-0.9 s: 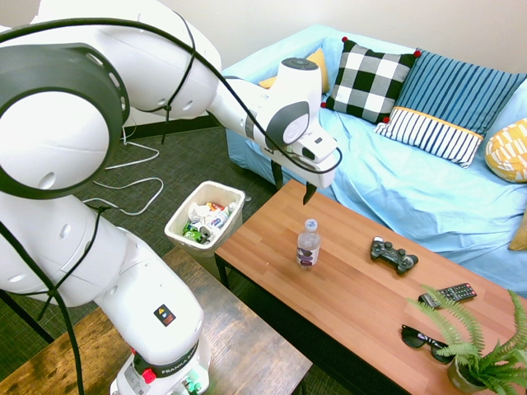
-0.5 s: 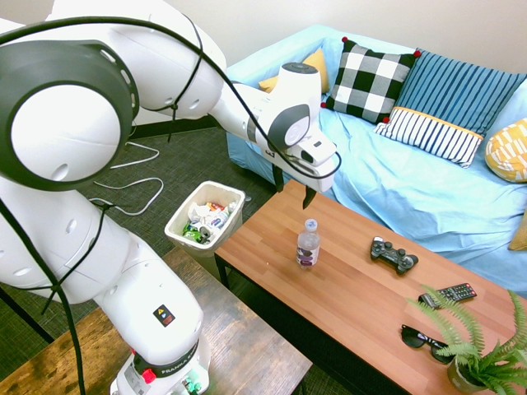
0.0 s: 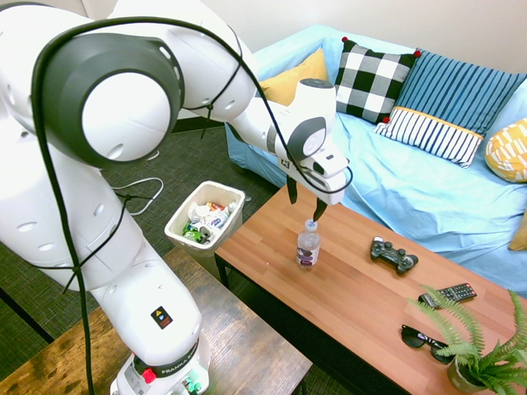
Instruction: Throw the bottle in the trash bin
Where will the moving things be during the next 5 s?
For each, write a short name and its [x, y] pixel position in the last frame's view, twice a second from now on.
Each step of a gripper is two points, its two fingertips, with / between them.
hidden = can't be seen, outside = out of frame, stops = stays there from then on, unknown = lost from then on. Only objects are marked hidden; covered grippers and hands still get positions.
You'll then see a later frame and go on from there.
clear plastic bottle with purple label: [308, 245] [308, 245] [308, 245] [308, 245] [308, 245] [307, 245] [301, 219] [258, 171] [217, 170] [203, 177] [196, 181]
gripper: [316, 216]/[295, 200] [320, 234]/[301, 217] [321, 238]/[303, 220] [319, 238]/[302, 221] [318, 240]/[301, 223] [317, 240]/[301, 224] [306, 215]/[299, 209] [261, 152]/[254, 149] [208, 155]/[200, 154] [203, 169]/[196, 167] [206, 168]/[197, 167]

